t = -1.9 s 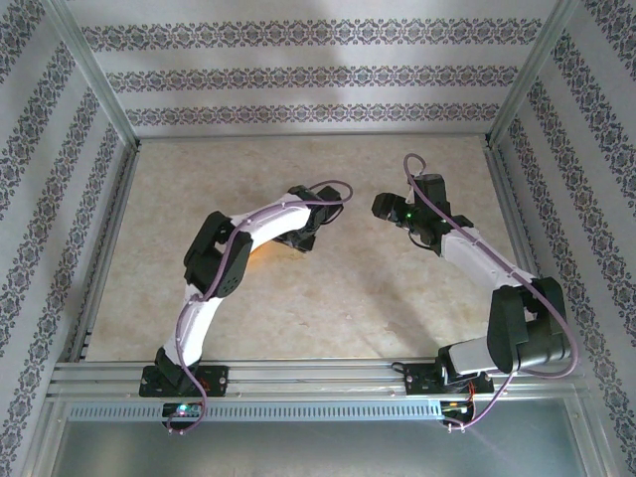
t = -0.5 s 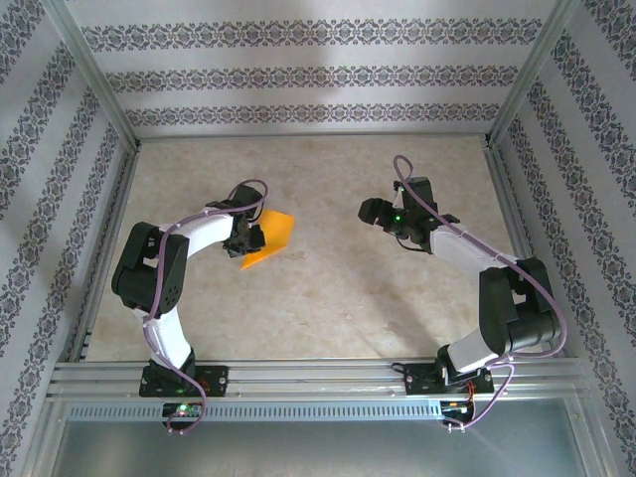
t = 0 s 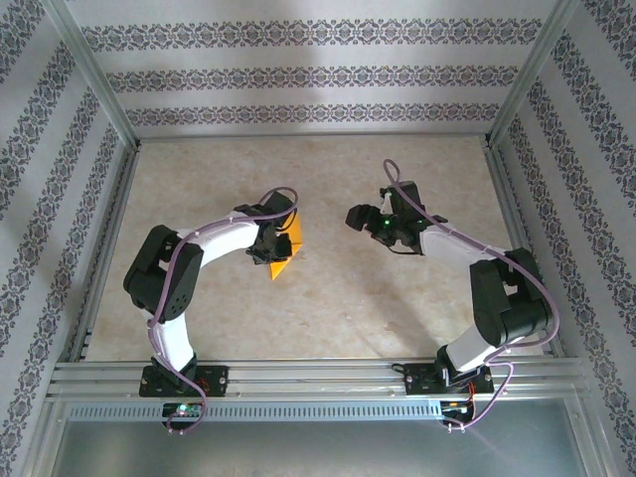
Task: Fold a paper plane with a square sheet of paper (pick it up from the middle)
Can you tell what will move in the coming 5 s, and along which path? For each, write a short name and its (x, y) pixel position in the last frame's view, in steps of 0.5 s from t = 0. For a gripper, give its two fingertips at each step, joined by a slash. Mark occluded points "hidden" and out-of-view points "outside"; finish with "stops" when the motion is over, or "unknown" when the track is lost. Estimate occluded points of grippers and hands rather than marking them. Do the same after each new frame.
orange folded paper: (284, 241) (285, 242) (285, 241) (290, 243) (297, 247) (302, 249) (301, 249) (302, 246) (309, 241) (324, 241) (339, 241)
robot's left gripper: (277, 259)/(280, 258) (278, 257)/(282, 257) (273, 254)/(276, 254) (288, 260)/(290, 260) (292, 264)/(293, 264) (292, 264)/(293, 264) (292, 264)/(292, 264) (290, 258)/(291, 258) (290, 247)/(295, 247) (318, 248)/(333, 256) (328, 253)/(340, 266)
robot's right gripper: (348, 220)/(367, 231) (327, 239)/(343, 248) (324, 236)/(341, 246) (323, 236)/(337, 246) (315, 249)/(324, 255) (312, 248)/(319, 254) (311, 248)/(313, 250) (313, 247)/(316, 249) (321, 243)/(322, 244) (349, 242)/(350, 243) (349, 241)/(350, 243)

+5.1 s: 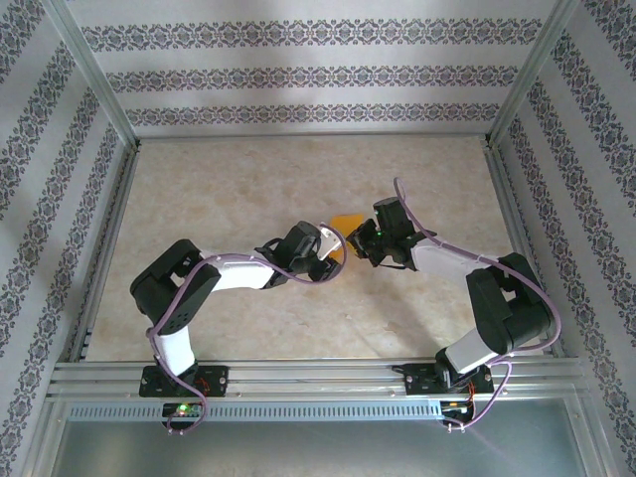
robot's left gripper: (328, 254)/(338, 265) (328, 253)/(333, 259) (328, 257)/(331, 262) (326, 260)/(331, 267) (326, 262)/(328, 266) (329, 266)/(329, 266) (329, 263)/(329, 263) stops
robot's right gripper: (348, 242)/(349, 244) (347, 244)/(350, 248) (345, 246)/(349, 251) (346, 248)/(348, 250) (347, 247)/(348, 249) (351, 233)/(361, 249) (362, 222)/(373, 240) (362, 225)/(374, 240) (351, 228)/(361, 239) (335, 242)/(344, 249) (328, 240)/(336, 244)

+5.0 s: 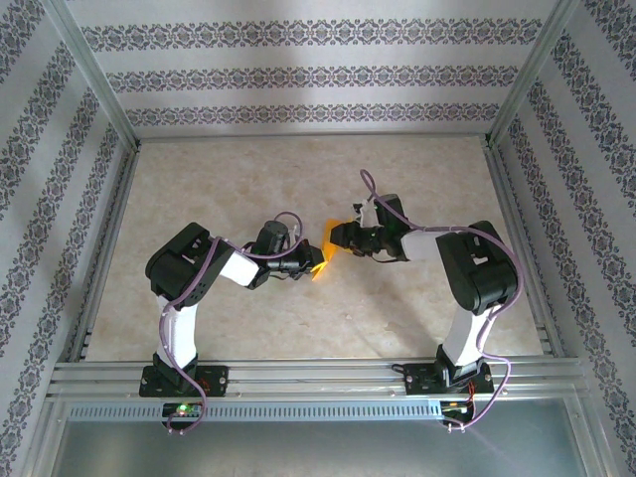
robot's left gripper: (326, 260)/(326, 260) (326, 259)/(326, 259) (325, 259)/(327, 257) (324, 258)/(326, 256) (319, 259)/(322, 257) (315, 260)/(319, 257) (314, 255)/(320, 252) (317, 260)/(324, 258) stops

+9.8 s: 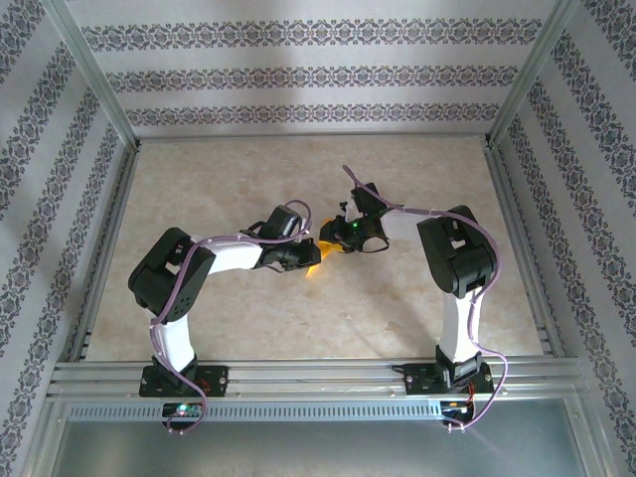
robot's left gripper: (319, 261)/(320, 260) (317, 262)/(318, 262) (316, 264)/(317, 264) (316, 264)/(316, 264) (316, 264)/(316, 264) (316, 264)/(316, 264) (310, 269)/(312, 269) (309, 272)/(310, 272) (317, 262)/(318, 262) (317, 269)/(318, 269) (308, 278)/(309, 278)

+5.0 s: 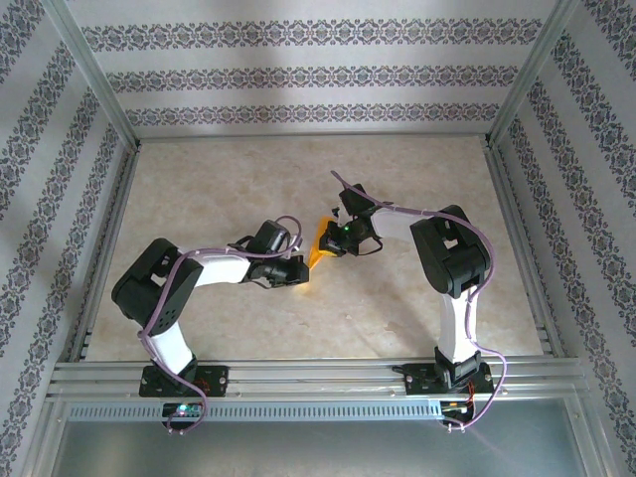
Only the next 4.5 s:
robot's left gripper: (308, 278)/(309, 278) (318, 263)/(318, 263) (307, 276)/(307, 276) (317, 255)/(317, 255) (314, 261)/(314, 261) (314, 261)/(314, 261) (313, 262)/(313, 262) (312, 263)/(313, 263) (311, 265)/(313, 265) (263, 230)/(285, 222)
robot's right gripper: (322, 251)/(323, 252) (322, 252)/(323, 252) (322, 252)/(323, 252) (322, 251)/(323, 252) (321, 250)/(323, 251) (322, 241)/(324, 242) (325, 242)/(326, 242) (347, 223)/(348, 223) (365, 204)/(369, 206) (348, 221)/(364, 227)

